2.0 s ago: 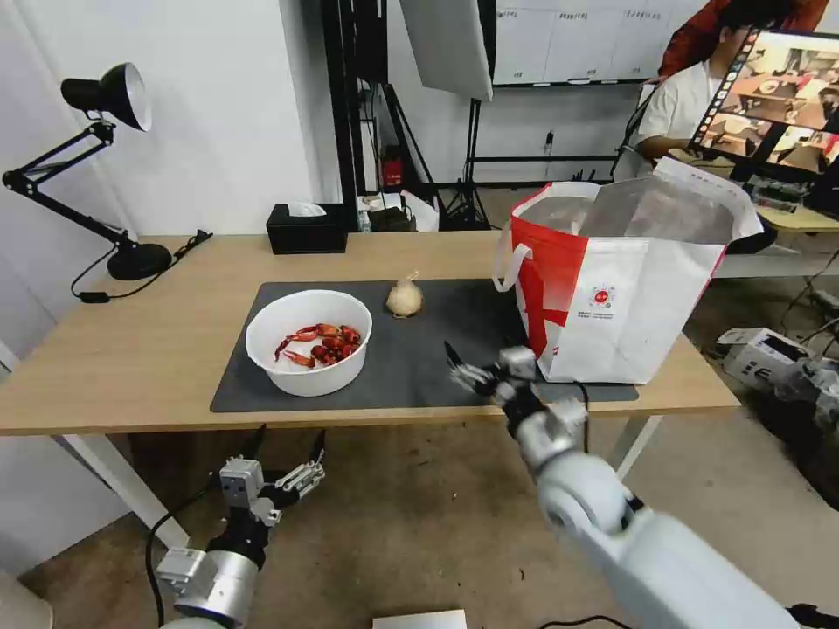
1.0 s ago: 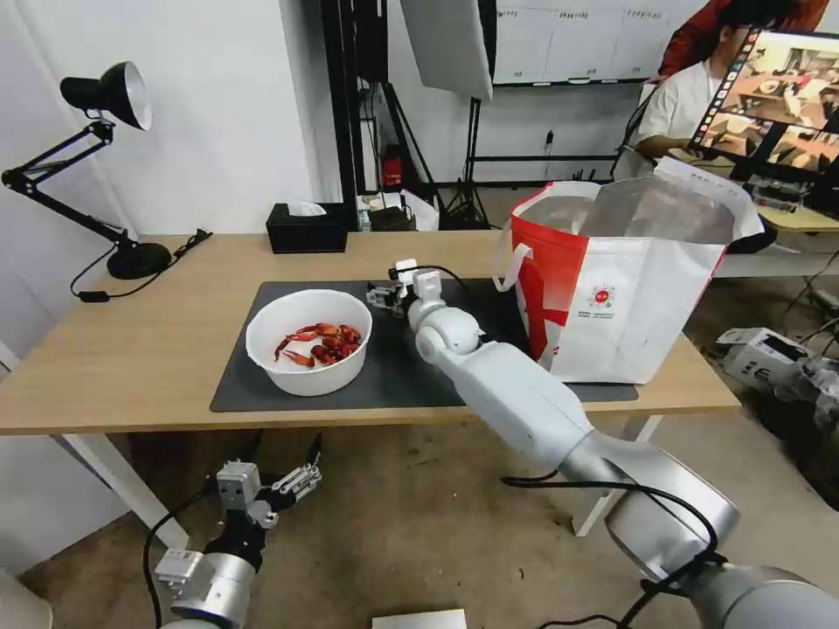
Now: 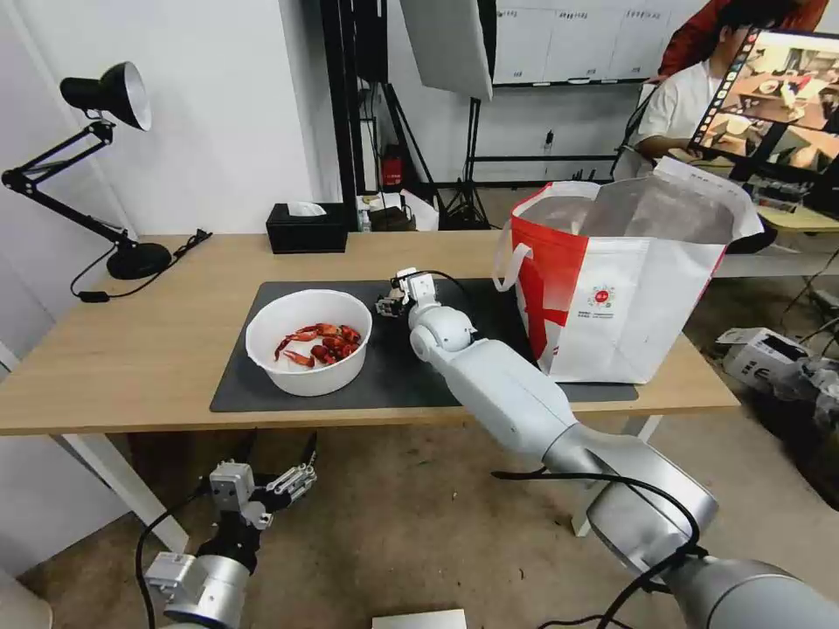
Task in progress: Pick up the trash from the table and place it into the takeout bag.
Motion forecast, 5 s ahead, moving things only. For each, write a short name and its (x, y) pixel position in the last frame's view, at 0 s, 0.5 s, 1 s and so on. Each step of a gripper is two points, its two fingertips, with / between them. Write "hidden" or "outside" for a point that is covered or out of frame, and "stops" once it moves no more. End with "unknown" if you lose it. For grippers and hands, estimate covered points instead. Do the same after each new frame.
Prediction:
beige crumpled paper ball: (405, 297) (405, 297) hidden (478, 203) (584, 177) (598, 194) hidden hidden hidden hidden hidden
robot's right gripper: (421, 285)/(382, 296) (414, 294)/(396, 299) (418, 279)/(414, 281) (481, 190)/(477, 191) (605, 167)/(601, 167) (608, 195)/(585, 201) (618, 195)/(560, 210) (609, 211)/(549, 222) (610, 216)/(550, 218) (612, 189)/(549, 190) (617, 238)/(556, 242)

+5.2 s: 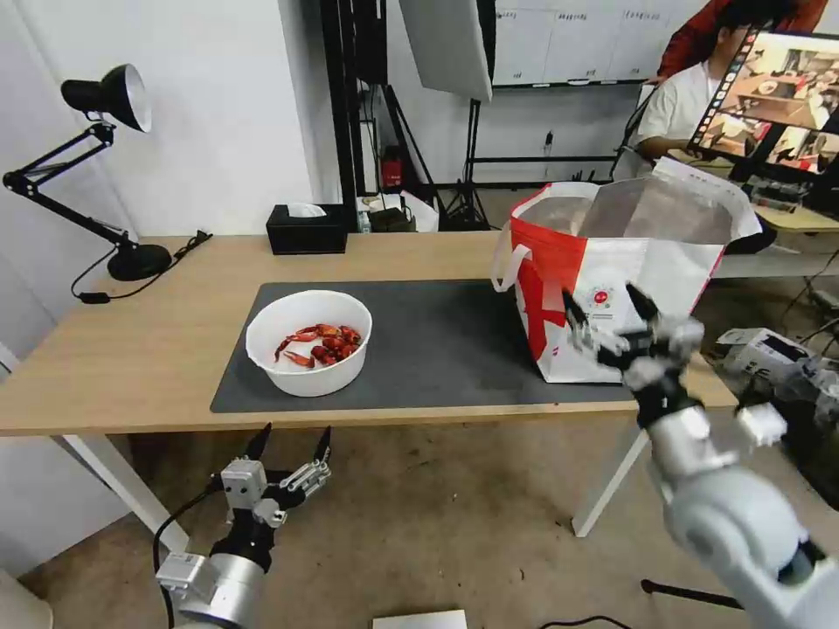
white bowl with crayfish shells: (309, 342) (309, 342) (309, 342) (309, 342) (309, 342) (309, 342) (309, 342) (309, 343) (310, 333) (308, 278) (381, 204)
robot's left gripper: (269, 429)/(330, 430) (276, 432)/(338, 435) (279, 432)/(340, 436) (252, 399)/(314, 403) (205, 311)/(264, 311) (222, 330)/(274, 324) (225, 343)/(275, 335) (236, 349)/(266, 341) (255, 333)/(255, 333) (245, 260)/(245, 260) (311, 180)/(312, 180)
robot's right gripper: (630, 296)/(567, 303) (596, 385)/(537, 395) (597, 408)/(538, 417) stops

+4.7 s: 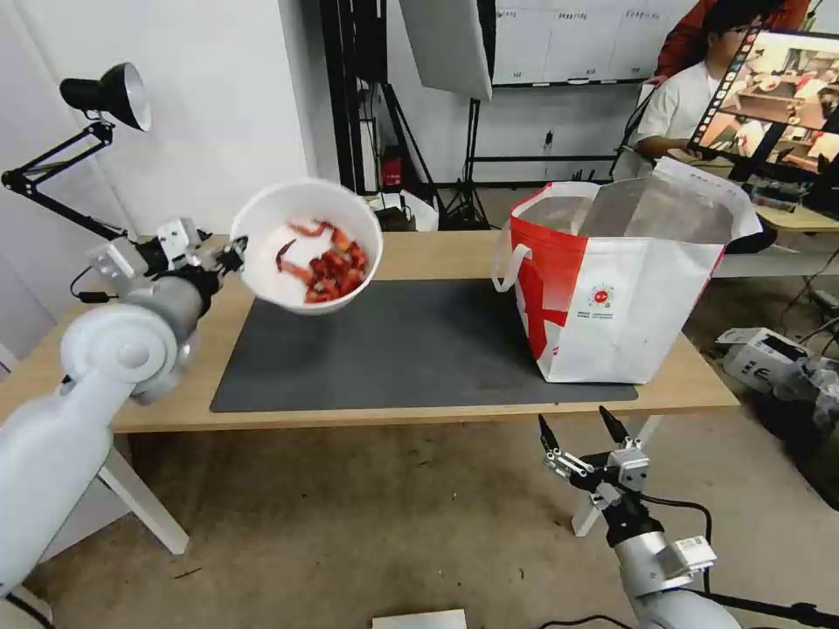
white bowl with crayfish shells: (307, 246) (430, 176) (520, 163) (595, 166) (608, 214) (615, 240) (612, 272) (610, 294) hidden hidden hidden
robot's left gripper: (247, 230)/(247, 230) (368, 157)/(368, 157) (474, 106)/(474, 106) (534, 135)/(535, 135) (552, 182)/(552, 182) (560, 212)/(561, 212) (552, 230)/(562, 231) (525, 206)/(571, 209) (432, 178)/(491, 172) (322, 219)/(379, 221) (255, 281)/(318, 285)

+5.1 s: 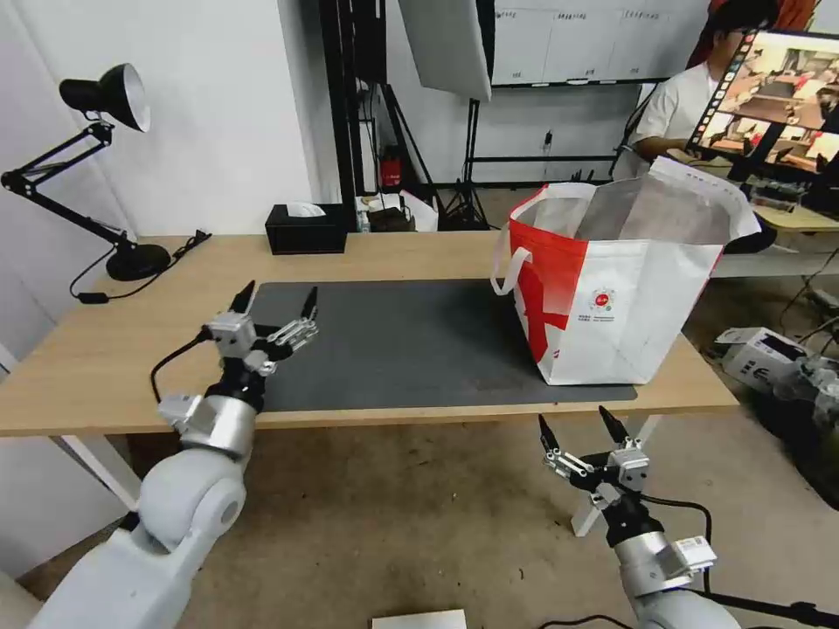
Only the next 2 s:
robot's left gripper: (248, 284)/(313, 290) (211, 342)/(280, 349) (202, 395)/(272, 396) (217, 431)/(283, 430) (223, 429)/(286, 428)

